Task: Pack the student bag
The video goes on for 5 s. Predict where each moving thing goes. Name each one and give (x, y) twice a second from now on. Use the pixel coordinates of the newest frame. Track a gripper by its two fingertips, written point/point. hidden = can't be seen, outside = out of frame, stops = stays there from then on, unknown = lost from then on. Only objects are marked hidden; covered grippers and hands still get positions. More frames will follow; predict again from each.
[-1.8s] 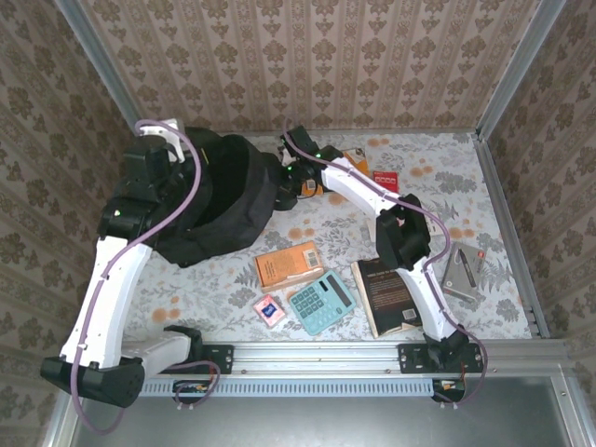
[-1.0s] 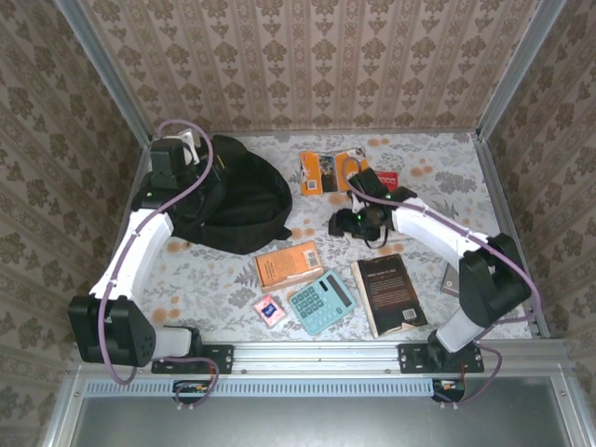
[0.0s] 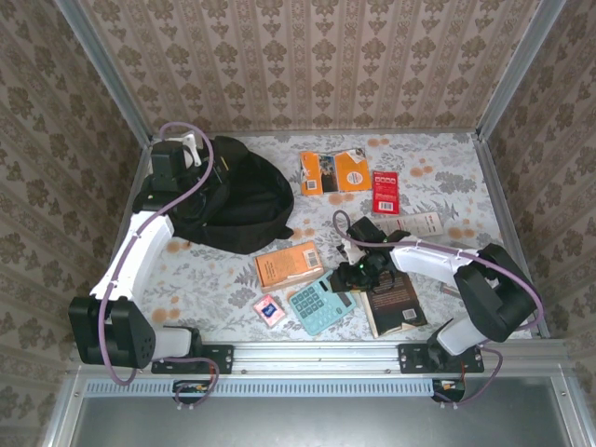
teal calculator: (322, 303) (319, 301) (337, 277) (297, 241) (258, 205) (231, 204) stops
robot's right gripper: (333, 290)/(345, 290) (335, 290)/(340, 289) (354, 269)/(357, 269) (331, 196)/(334, 197) (271, 191)/(274, 193) (231, 188)/(241, 199) (243, 186)/(257, 191) (274, 247)/(294, 239) (271, 319)/(292, 295) (267, 327)/(285, 303) (274, 322)/(287, 306)

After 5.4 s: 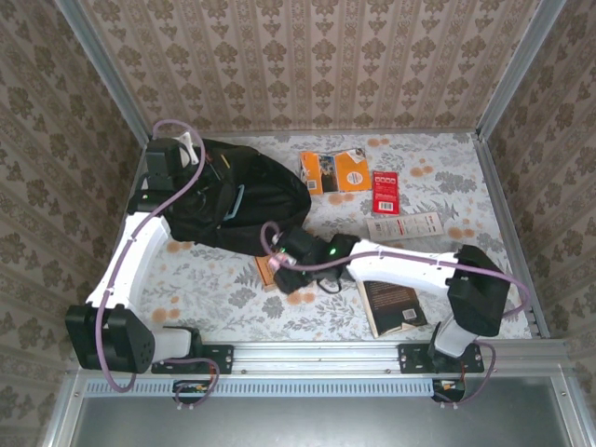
black backpack: (234, 198) (238, 186) (240, 184) (242, 187) (241, 192) (243, 192) (246, 192) (248, 193) (250, 197) (253, 202) (255, 206)
teal calculator: (232, 203) (239, 189) hidden hidden hidden hidden hidden hidden hidden hidden hidden
pink tissue pack: (278, 264) (301, 195) (291, 163) (260, 156) (250, 181) hidden hidden hidden hidden hidden (255, 218)
robot's left gripper: (225, 162)/(225, 162) (226, 144)/(226, 144) (221, 130)/(221, 130) (223, 134)/(223, 133) (223, 136)/(224, 136) (226, 136)/(226, 135) (227, 138)/(228, 138) (224, 139)/(225, 139) (235, 153)/(235, 153) (241, 157)/(241, 157) (240, 160)/(241, 159)
robot's right gripper: (282, 281)/(298, 270) (295, 216)/(313, 213) (300, 161)/(318, 160) (259, 144)/(277, 147) (247, 168)/(265, 172) (226, 179)/(242, 186) (218, 189)/(239, 198) (234, 165)/(261, 164) (303, 161)/(333, 159) (364, 176)/(398, 182) (367, 199)/(398, 198)

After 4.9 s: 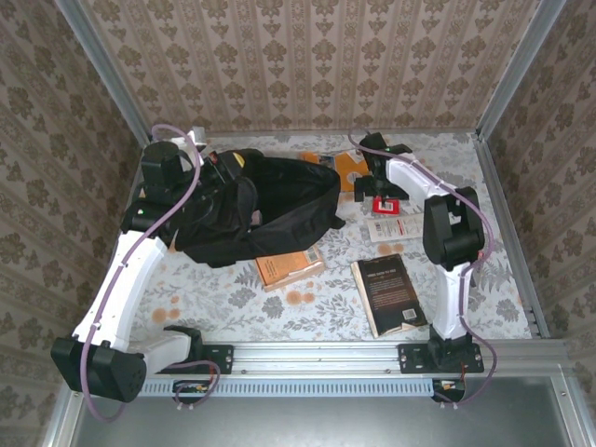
black backpack: (255, 206) (253, 206) (253, 206) (253, 206) (257, 202) (265, 194) (293, 198) (287, 200) (286, 200) stops
pink tissue pack: (255, 218) (253, 218) (253, 218) (253, 218) (253, 218) hidden (294, 211) (288, 211) hidden hidden hidden
flat red packet: (386, 192) (386, 192) (386, 192) (391, 194) (390, 178) (389, 138) (378, 90) (330, 145) (289, 189) hidden hidden
robot's left gripper: (241, 160)/(241, 159) (238, 159)/(238, 159) (238, 159)/(238, 159) (238, 159)/(238, 159) (237, 159)/(238, 159) (235, 135)/(235, 135) (269, 147)/(270, 147) stops
robot's right gripper: (366, 198)/(397, 197) (368, 202)/(398, 202) (372, 202)/(390, 202) (379, 202)/(380, 203) (383, 185)/(384, 185) (389, 145)/(390, 145) (377, 113)/(377, 113) (335, 155)/(335, 156) (290, 203)/(290, 203) (279, 189)/(279, 190) (274, 193)/(276, 194)

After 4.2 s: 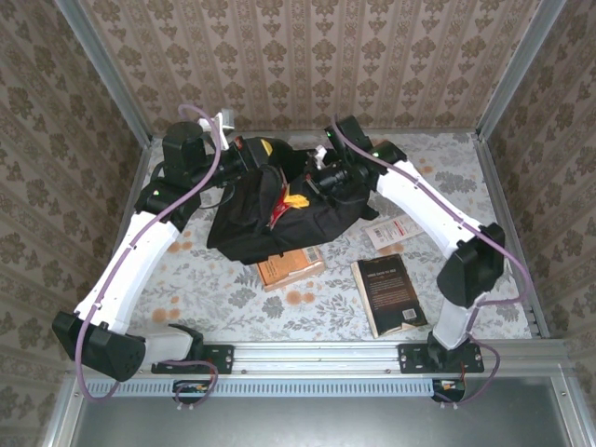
black backpack: (286, 200) (283, 201) (281, 202) (277, 202) (272, 203) (267, 204) (264, 206) (264, 211) (262, 215) stops
pink tissue pack: hidden hidden hidden hidden hidden hidden (264, 218) (262, 223) (260, 228) stops
grey pen case: hidden hidden hidden (463, 272) (463, 272) (463, 272) (463, 272) (463, 272) (448, 267) (431, 262) (418, 262)
robot's left gripper: (269, 148)/(270, 147) (272, 150)/(272, 150) (274, 147)/(274, 147) (269, 144)/(269, 144) (239, 144)/(239, 143) (236, 147)/(236, 147) (238, 153)/(239, 153) (248, 163)/(249, 163) (242, 167)/(242, 166) stops
robot's right gripper: (286, 201)/(286, 202) (280, 182)/(280, 182) (266, 192)/(270, 195) (253, 193)/(268, 203) (262, 170)/(278, 180) (291, 140)/(307, 149) (392, 191)/(422, 206) (475, 230)/(497, 259) (456, 240)/(470, 270) (422, 233)/(442, 260) (417, 246)/(441, 270)

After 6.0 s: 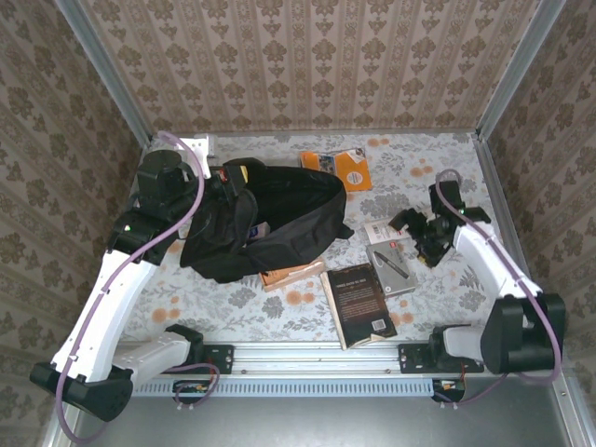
black backpack: (262, 217) (267, 216) (243, 216) (237, 217) (243, 222) (243, 221) stops
pink tissue pack: (260, 230) (265, 227) (242, 228) (238, 225) (250, 231) (251, 230) (252, 229) (252, 229) (253, 229) (255, 229) hidden
grey pen case: (391, 268) (391, 268) (391, 268) (397, 266) (401, 265) (406, 266) (410, 266) (416, 268) (418, 269) (418, 269) (414, 247)
dark paperback book: (359, 305) (359, 305) (359, 305) (359, 291) (357, 273) stops
robot's left gripper: (244, 169)/(245, 169) (245, 165)/(245, 165) (240, 168)/(241, 168) (225, 171)/(226, 171) (221, 167)/(222, 167) (221, 167)/(222, 167) (221, 168)/(222, 168) (222, 168)/(222, 168) (223, 168)/(223, 168) (226, 169)/(226, 169) (232, 165)/(232, 165)
robot's right gripper: (394, 230)/(417, 255) (354, 293)/(387, 299) (333, 310)/(353, 302) (333, 292)/(343, 288) (336, 251)/(370, 247) (377, 266)/(410, 259) (394, 257)/(428, 256) (403, 257)/(434, 273) (401, 266)/(431, 282) (403, 268)/(429, 281) (400, 249)/(425, 261)

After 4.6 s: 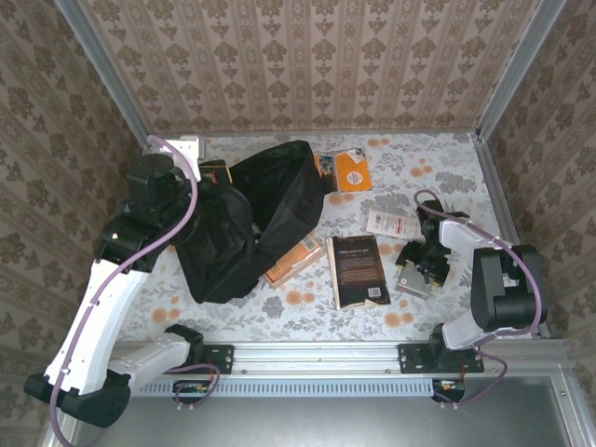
black backpack: (247, 221) (248, 219) (257, 218) (258, 220) (258, 222) (259, 223) (259, 225) (258, 227) stops
pink tissue pack: (255, 229) hidden hidden hidden hidden hidden hidden hidden (263, 236) stops
grey pen case: (418, 269) (413, 241) (376, 175) (340, 190) (304, 204) (268, 219) hidden hidden hidden hidden hidden
robot's left gripper: (226, 168)/(226, 168) (233, 164)/(233, 164) (245, 163)/(246, 163) (253, 167)/(253, 167) (242, 167)/(243, 167) (242, 166)/(242, 166) (253, 169)/(254, 169) (244, 171)/(244, 171) (229, 171)/(229, 171) (224, 174)/(225, 174) (225, 180)/(225, 180)
robot's right gripper: (403, 268)/(429, 281) (398, 238)/(423, 250) (357, 175)/(382, 185) (287, 153)/(313, 159) (268, 198)/(296, 201) (252, 224)/(280, 230) (224, 225)/(254, 239) (225, 223)/(255, 235) (239, 216)/(270, 226) (251, 200)/(281, 209) (270, 171)/(303, 176)

